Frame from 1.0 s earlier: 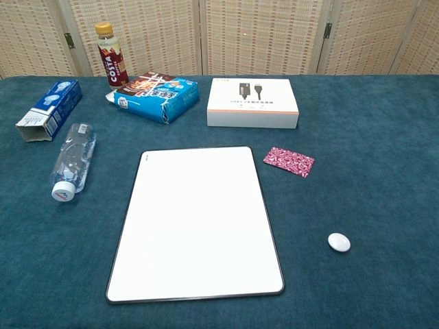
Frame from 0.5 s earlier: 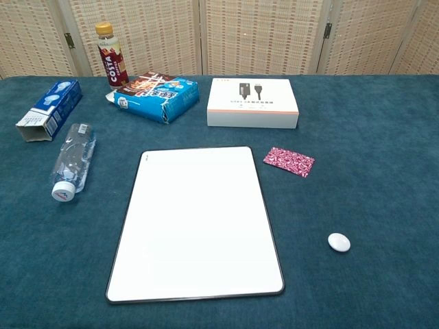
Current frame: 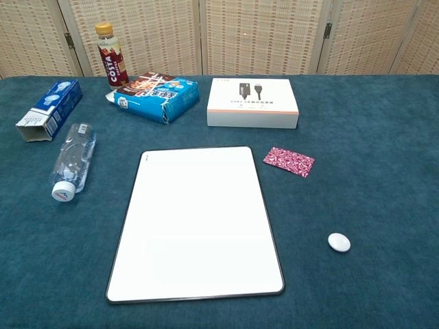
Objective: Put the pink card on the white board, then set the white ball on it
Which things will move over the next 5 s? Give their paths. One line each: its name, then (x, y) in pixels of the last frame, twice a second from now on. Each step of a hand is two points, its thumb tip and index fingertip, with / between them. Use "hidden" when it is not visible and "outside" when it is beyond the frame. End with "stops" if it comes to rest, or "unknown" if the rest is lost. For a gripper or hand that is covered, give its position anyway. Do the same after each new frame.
pink patterned card: (289, 162) (289, 162) (289, 162) (289, 162) (289, 162) (289, 162) (289, 161) (287, 153) (253, 162) (218, 179) (205, 192)
five-fingered robot hand: outside (376, 154)/(324, 105) (337, 166)/(289, 133) (322, 173)/(275, 147) (312, 172)/(267, 150) (309, 171)/(267, 154) (309, 171)/(268, 154) (307, 164)/(264, 143) (270, 178)/(230, 161) (255, 188)/(206, 166) (285, 186)/(222, 151)

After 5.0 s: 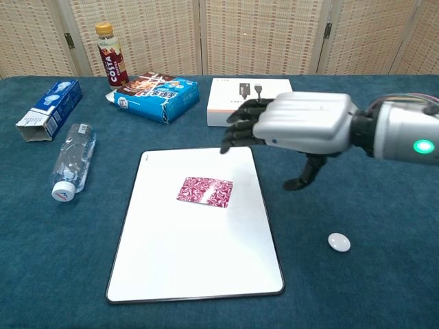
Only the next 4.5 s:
white flattened ball: (339, 242) (339, 242) (339, 242) (339, 242) (339, 242) (337, 240) (324, 228) (261, 185) (227, 179) (213, 186)
five-fingered robot hand: (285, 186)/(222, 151) (345, 235)/(291, 208) (360, 253)/(316, 229) (357, 252)/(320, 232) (352, 251)/(323, 235) (347, 249)/(326, 236) (334, 236)/(313, 224) (271, 192)/(251, 181) (235, 185)/(217, 175) (227, 178)/(189, 155)

